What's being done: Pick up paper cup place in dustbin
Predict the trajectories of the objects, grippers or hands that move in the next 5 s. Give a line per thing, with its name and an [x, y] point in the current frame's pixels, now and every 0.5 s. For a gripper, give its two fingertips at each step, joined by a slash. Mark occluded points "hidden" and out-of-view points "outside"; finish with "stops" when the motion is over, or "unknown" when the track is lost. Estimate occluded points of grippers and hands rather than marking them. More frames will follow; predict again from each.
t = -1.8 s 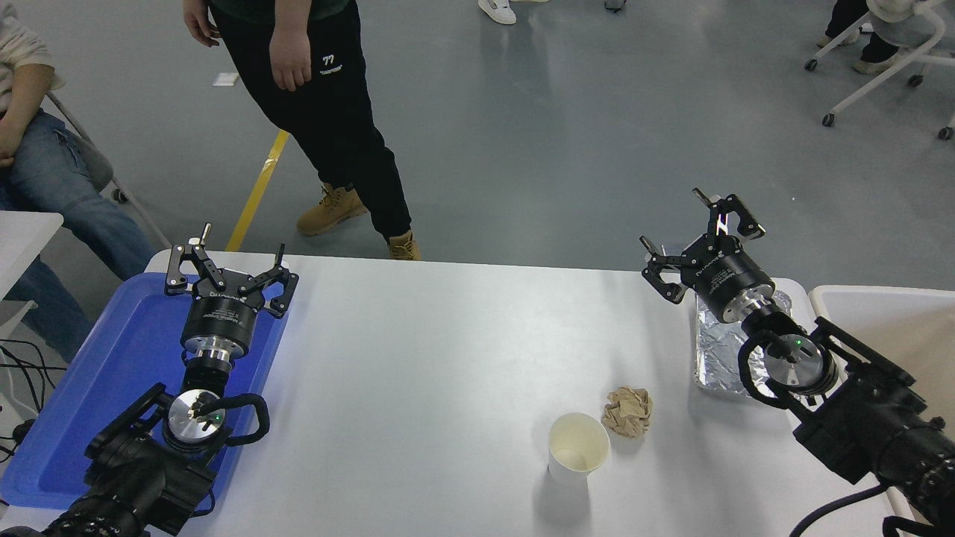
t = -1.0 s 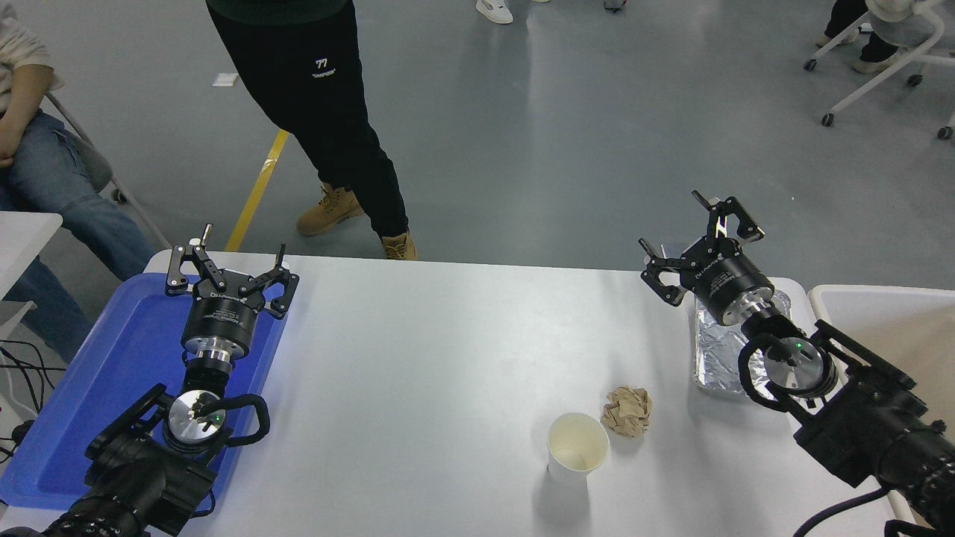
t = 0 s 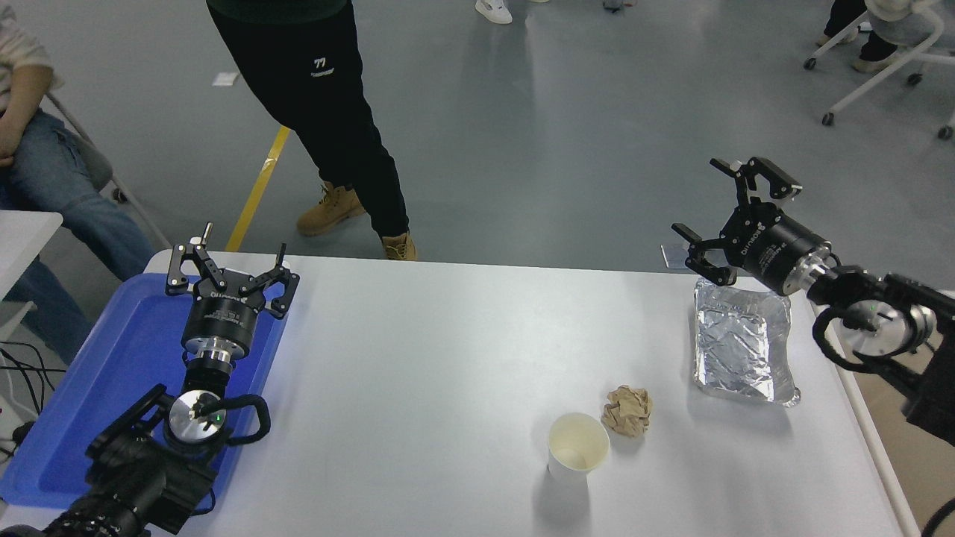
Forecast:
robot's right gripper: [710, 164]/[676, 222] [711, 138]/[705, 202] [683, 151]/[714, 198] [672, 231]/[728, 241] [691, 281]/[754, 274] [692, 298]/[761, 291] [679, 292]/[750, 295] [695, 307]/[765, 302] [670, 331]/[738, 334] [606, 388]/[667, 395] [591, 430]/[646, 432]

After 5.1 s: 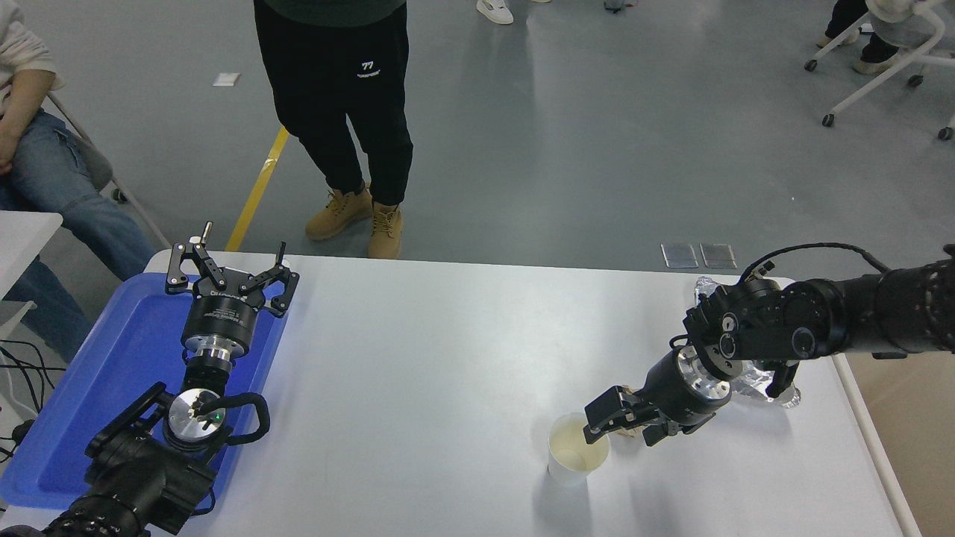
white paper cup: [577, 449] [580, 448] [592, 442] [611, 423] [640, 365] [693, 304] [753, 290] [852, 273] [927, 266] [951, 292] hidden
robot's right gripper: [589, 433]/[644, 435] [600, 443]/[617, 443] [611, 446]/[611, 446] [630, 427]/[630, 427] [665, 357]/[665, 357] [719, 297]/[719, 297] [771, 288]/[771, 288] [881, 274]/[881, 274] outside outside outside

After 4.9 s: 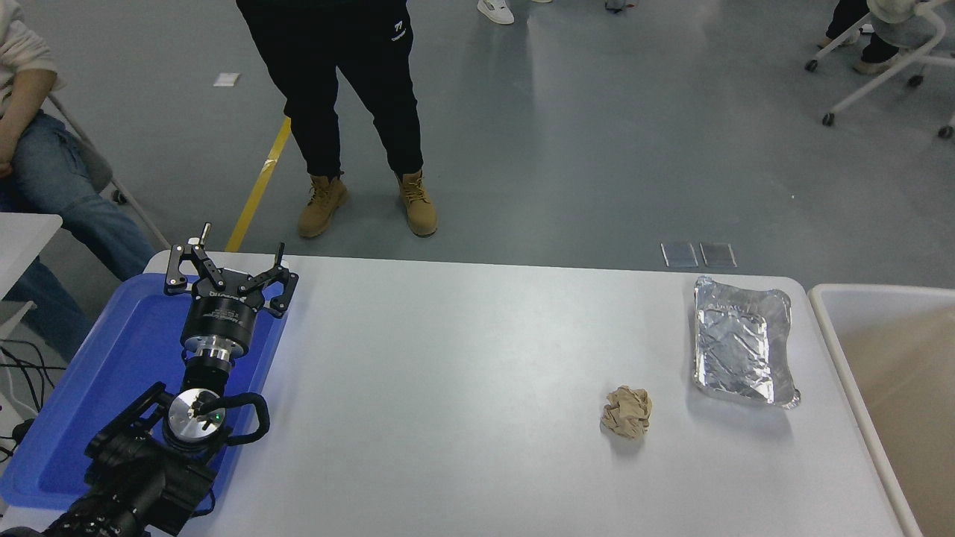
robot's right gripper: outside outside [949, 412]/outside [897, 403]/outside [872, 339]/[942, 331] [832, 279]/[898, 274] [784, 249]/[844, 253] [758, 246]/[819, 239] [743, 256]/[806, 234] [688, 300]/[751, 280] [674, 337]/[746, 326]

